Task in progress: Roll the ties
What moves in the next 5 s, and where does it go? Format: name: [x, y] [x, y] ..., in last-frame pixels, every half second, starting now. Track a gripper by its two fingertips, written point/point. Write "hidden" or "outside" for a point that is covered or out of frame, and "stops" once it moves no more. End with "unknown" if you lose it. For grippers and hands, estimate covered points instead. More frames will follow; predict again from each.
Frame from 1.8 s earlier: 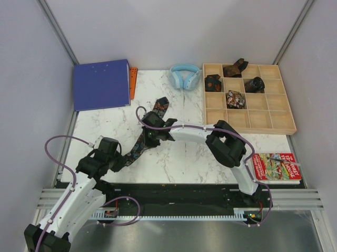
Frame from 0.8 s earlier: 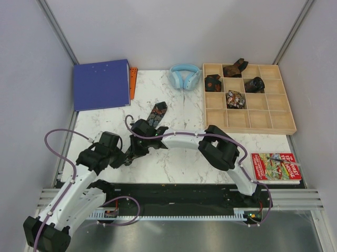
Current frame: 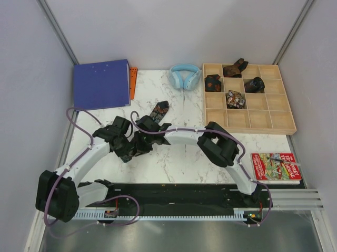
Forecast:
dark floral patterned tie: [144, 132] [144, 128] [144, 126] stops
robot's left gripper: [129, 153]/[130, 153] [129, 147]/[130, 147] [127, 137]/[138, 129] [120, 131]/[130, 122] [114, 146]/[124, 137] [117, 152]/[126, 143] [115, 150]/[125, 141] [114, 148]/[123, 139] [115, 149]/[123, 140] [117, 148]/[125, 140] [116, 146]/[124, 138]
robot's right gripper: [133, 155]/[135, 155] [145, 154]/[149, 154] [151, 159]/[155, 159] [137, 145]/[139, 145] [131, 145]/[133, 145] [133, 143]/[134, 143] [134, 141]/[136, 141] [128, 134]/[130, 134] [129, 133]/[131, 133] stops

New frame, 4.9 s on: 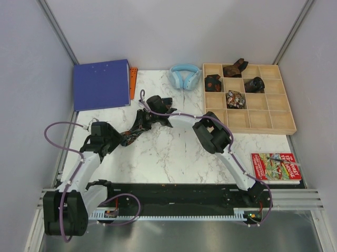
dark floral patterned tie: [145, 124] [145, 124] [146, 124] [146, 128] [145, 133] [144, 136] [144, 137] stops
robot's left gripper: [116, 145]/[123, 137] [119, 147]/[126, 139] [125, 141]/[127, 138] [125, 144]/[127, 142] [123, 151]/[125, 149] [122, 151]/[124, 149] [121, 149]/[124, 147] [122, 150]/[124, 148] [122, 152]/[125, 150] [122, 152]/[125, 151] [127, 146]/[129, 145]
robot's right gripper: [131, 133]/[132, 133] [131, 133]/[132, 133] [132, 132]/[133, 133] [133, 133]/[137, 134] [135, 135]/[136, 135] [131, 149]/[131, 149] [131, 151]/[132, 151] [137, 140]/[137, 140] [128, 151]/[129, 151] [127, 153]/[127, 153] [141, 150]/[144, 151]

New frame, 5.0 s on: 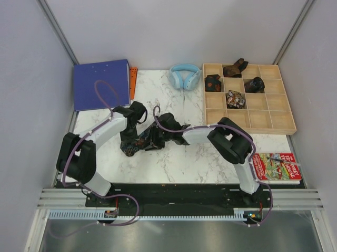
robot's left gripper: [127, 145]/[130, 144] [130, 141]/[138, 141] [133, 137]/[145, 135] [113, 134]/[120, 131] [120, 135]/[126, 133] [129, 140]/[134, 138] [131, 140]/[137, 138] [129, 141]/[138, 137] [120, 137]/[133, 130] [110, 138]/[123, 130] [112, 144]/[124, 135]
robot's right gripper: [142, 149]/[145, 150] [153, 154]/[156, 155] [155, 151]/[157, 152] [139, 150]/[142, 150] [135, 151]/[137, 151] [136, 148]/[139, 148] [135, 146]/[137, 147] [135, 145]/[137, 146] [140, 146]/[143, 146] [132, 132]/[134, 132] [136, 140]/[137, 140]

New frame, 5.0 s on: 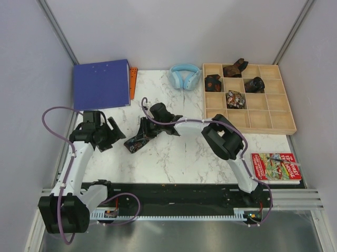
dark floral patterned tie: [145, 137] [147, 137] [148, 136] [148, 136] [148, 137] [147, 139] [146, 142] [142, 145] [141, 145] [141, 143] [141, 142]
robot's left gripper: [112, 145]/[125, 136] [123, 150]/[133, 141] [128, 149]/[138, 141] [133, 150]/[141, 143] [137, 146]/[140, 143] [133, 150]/[137, 147] [131, 154]/[135, 151] [126, 155]/[131, 152] [123, 152]/[128, 151] [124, 146]/[129, 145] [124, 143]/[129, 144]
robot's right gripper: [136, 140]/[137, 140] [140, 139]/[141, 140] [139, 140]/[141, 140] [140, 140]/[141, 140] [141, 139]/[142, 139] [147, 141]/[148, 141] [141, 148]/[142, 148] [132, 152]/[134, 152] [129, 151]/[130, 151] [144, 149]/[147, 149] [159, 145]/[161, 146]

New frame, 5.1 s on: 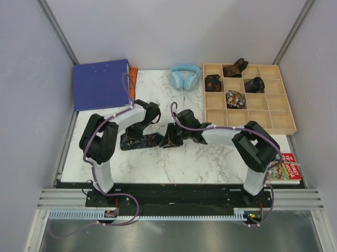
dark floral patterned tie: [141, 142] [144, 140] [146, 140] [146, 140] [147, 140] [148, 139] [150, 138] [153, 138] [155, 138] [149, 139] [142, 141]
robot's left gripper: [125, 143]/[129, 143] [129, 141]/[137, 144] [134, 138]/[149, 139] [126, 139]/[142, 134] [115, 141]/[128, 133] [120, 142]/[131, 134] [129, 145]/[141, 139] [132, 141]/[142, 135] [140, 137]/[145, 135] [134, 136]/[139, 135] [123, 138]/[128, 138]
robot's right gripper: [160, 146]/[163, 146] [166, 146]/[168, 147] [168, 146]/[170, 147] [159, 134]/[161, 135] [134, 136]/[135, 136] [141, 141]/[141, 141] [144, 139]/[145, 139] [145, 138]/[145, 138] [147, 136]/[147, 137] [158, 129]/[159, 130] [171, 131]/[173, 132]

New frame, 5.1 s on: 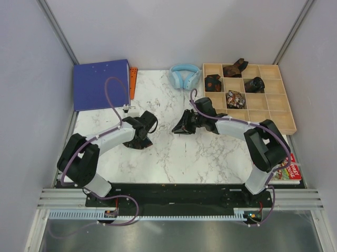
dark floral patterned tie: [140, 142] [147, 145] [151, 147] [153, 149] [153, 149] [153, 149] [152, 149] [152, 150] stops
robot's left gripper: [122, 138]/[127, 137] [128, 137]/[132, 138] [133, 140]/[136, 141] [141, 144]/[144, 147] [145, 142]/[151, 147] [146, 143]/[154, 149] [146, 140]/[156, 147] [143, 135]/[155, 142] [148, 139]/[159, 146] [145, 139]/[155, 146] [147, 144]/[148, 144]
robot's right gripper: [173, 131]/[174, 132] [176, 132]/[177, 133] [177, 132]/[178, 133] [177, 130]/[179, 131] [179, 129]/[181, 130] [176, 120]/[180, 123] [174, 121]/[179, 125] [172, 126]/[178, 129] [173, 129]/[179, 132] stops

